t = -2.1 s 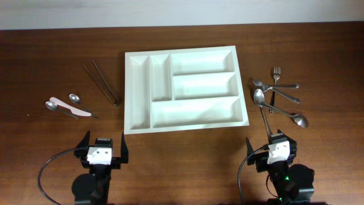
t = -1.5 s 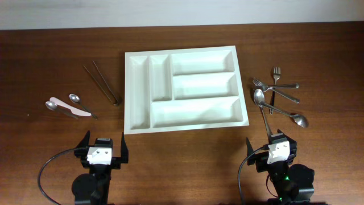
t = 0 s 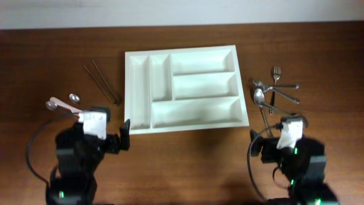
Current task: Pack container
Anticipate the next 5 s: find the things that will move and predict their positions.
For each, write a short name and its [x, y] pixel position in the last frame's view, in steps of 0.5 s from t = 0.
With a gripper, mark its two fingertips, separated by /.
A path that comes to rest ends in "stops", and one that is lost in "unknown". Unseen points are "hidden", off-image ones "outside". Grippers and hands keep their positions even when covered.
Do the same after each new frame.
large metal spoon: [286, 114] [286, 114] [286, 114] [286, 114] [286, 114] [286, 114] [286, 114] [284, 116] [287, 115] [287, 92] [244, 65]
large metal spoon: [263, 112] [263, 112] [263, 112] [263, 112] [263, 112] [263, 112] [263, 112] [264, 118] [265, 126] stops
robot's left gripper: [97, 115]/[128, 119] [92, 96]/[121, 98] [71, 96]/[101, 95] [72, 100]/[103, 99] stops
robot's right gripper: [253, 130]/[282, 129] [282, 90]/[313, 93] [286, 80]/[310, 95] [286, 86]/[301, 108] [282, 106]/[289, 128] [291, 107]/[292, 124] [291, 112]/[291, 126] [289, 117]/[289, 120] [290, 118]/[290, 118] [304, 83]/[304, 83] [239, 57]/[239, 57]

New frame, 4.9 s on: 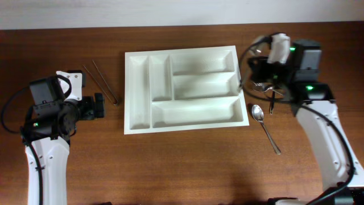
large metal spoon: [249, 67] [222, 61] [222, 73] [221, 79] [205, 90] stops
large metal spoon: [265, 127] [265, 127] [265, 127] [265, 127] [265, 127] [265, 127] [265, 127] [265, 127] [265, 127] [265, 129] [259, 116]
robot's right gripper: [249, 60]/[249, 60] [219, 60]/[220, 60] [217, 71]/[217, 71] [214, 79]/[214, 79] [206, 86]/[211, 77] [251, 71]/[272, 70] [273, 107]/[289, 113] [264, 125]/[275, 124] [262, 129]/[272, 128] [265, 129]/[265, 129] [270, 119]/[270, 119]

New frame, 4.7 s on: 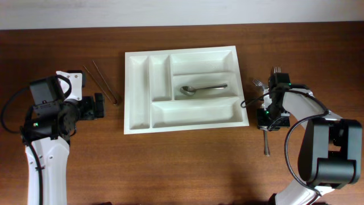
large metal spoon: [265, 129] [256, 107] [235, 94] [206, 88] stops
robot's right gripper: [266, 129]/[266, 129] [270, 102]/[270, 102] [214, 79]/[214, 79] [206, 84]/[206, 84] [218, 59]/[232, 48] [289, 56]/[302, 64] [284, 81]/[289, 89] [283, 76]/[286, 84] [279, 82]/[282, 90] [279, 85]/[280, 91] [279, 87]/[281, 92]

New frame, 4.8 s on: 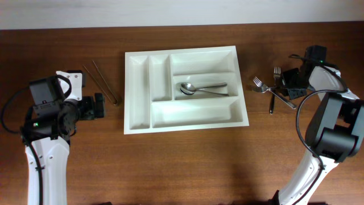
metal fork: [275, 87] [276, 89] [277, 91] [279, 93] [270, 89] [266, 84] [268, 87] stops
robot's right gripper: [279, 87]/[281, 91] [279, 93]/[281, 98] [282, 93]/[282, 94] [282, 92]/[282, 92] [275, 80]/[275, 80] [271, 76]/[271, 76] [273, 81]/[273, 81] [272, 84]/[272, 84] [267, 83]/[274, 89] [267, 86]/[269, 87] [269, 86]/[269, 86]

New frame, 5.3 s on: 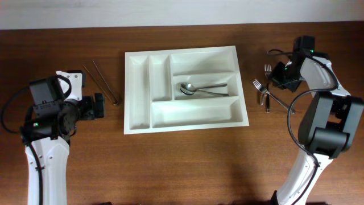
metal fork: [271, 85] [274, 84] [249, 58] [222, 52] [204, 56] [201, 62] [198, 65] stops
robot's right gripper: [274, 83]/[274, 83] [275, 80]/[276, 80] [254, 50]/[255, 50] [219, 51]/[219, 51] [206, 55]/[206, 55] [201, 46]/[204, 52] [269, 46]/[274, 52] [285, 83]/[294, 84] [281, 82]/[290, 80] [267, 100]/[275, 97] [270, 99]/[270, 99]

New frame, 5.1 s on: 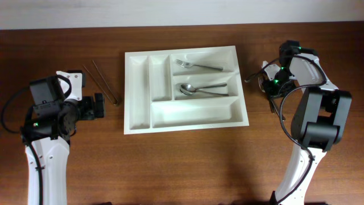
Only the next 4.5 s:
metal fork: [271, 98] [272, 96] [276, 90] [246, 77] [198, 59] [204, 51] [206, 51] [206, 72] stops
metal fork: [269, 88] [268, 88] [262, 86] stops
robot's right gripper: [270, 99]/[270, 99] [270, 98]/[271, 98] [273, 92]/[273, 92] [257, 78]/[257, 78] [199, 56]/[199, 56] [206, 47]/[206, 47] [208, 47]/[208, 48] [209, 37]/[210, 40] [266, 59]/[269, 62] [270, 80]/[275, 81]

